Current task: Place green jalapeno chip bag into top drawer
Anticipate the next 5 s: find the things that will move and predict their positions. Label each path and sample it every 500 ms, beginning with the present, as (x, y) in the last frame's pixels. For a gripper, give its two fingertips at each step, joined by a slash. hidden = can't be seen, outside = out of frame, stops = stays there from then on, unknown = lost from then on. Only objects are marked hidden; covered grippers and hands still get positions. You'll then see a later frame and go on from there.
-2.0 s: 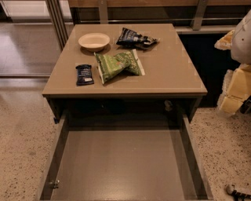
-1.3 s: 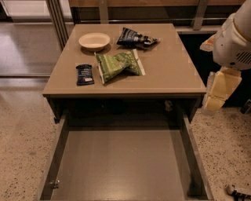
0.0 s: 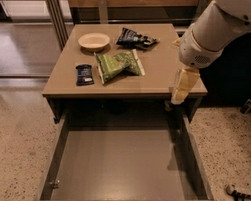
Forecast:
yellow-fingered gripper: (175, 103)/(173, 44) (165, 101)/(160, 45) (155, 95)/(146, 45) (147, 90)/(137, 43) (143, 88)/(133, 42) (140, 87)/(130, 42) (137, 86)/(126, 41) (133, 85)/(121, 42) (128, 80)/(119, 49) (126, 72)/(121, 54) (125, 68)/(122, 56)

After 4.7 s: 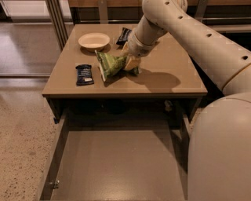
green jalapeno chip bag: (117, 65) (116, 63) (116, 64) (116, 65) (118, 64) (117, 66) (118, 71) (118, 77) (115, 84) (118, 97) (121, 109)
yellow-fingered gripper: (125, 69)/(121, 56) (125, 67)/(122, 56) (126, 66)/(122, 55) (126, 66)/(122, 55) (128, 64)/(124, 52) (128, 65)/(124, 52) (130, 68)/(126, 56) (131, 74)/(127, 61) (130, 80)/(125, 67) (133, 94)/(127, 81) (135, 107)/(129, 95)

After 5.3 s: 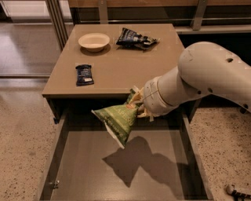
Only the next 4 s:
green jalapeno chip bag: (124, 117) (124, 120) (125, 128) (127, 138) (130, 147) (131, 154) stops
yellow-fingered gripper: (137, 116)/(130, 104) (138, 119)/(130, 107) (140, 128)/(132, 116) (141, 138)/(134, 126) (143, 149)/(136, 137) (143, 156)/(137, 145) (142, 159)/(136, 148) stops

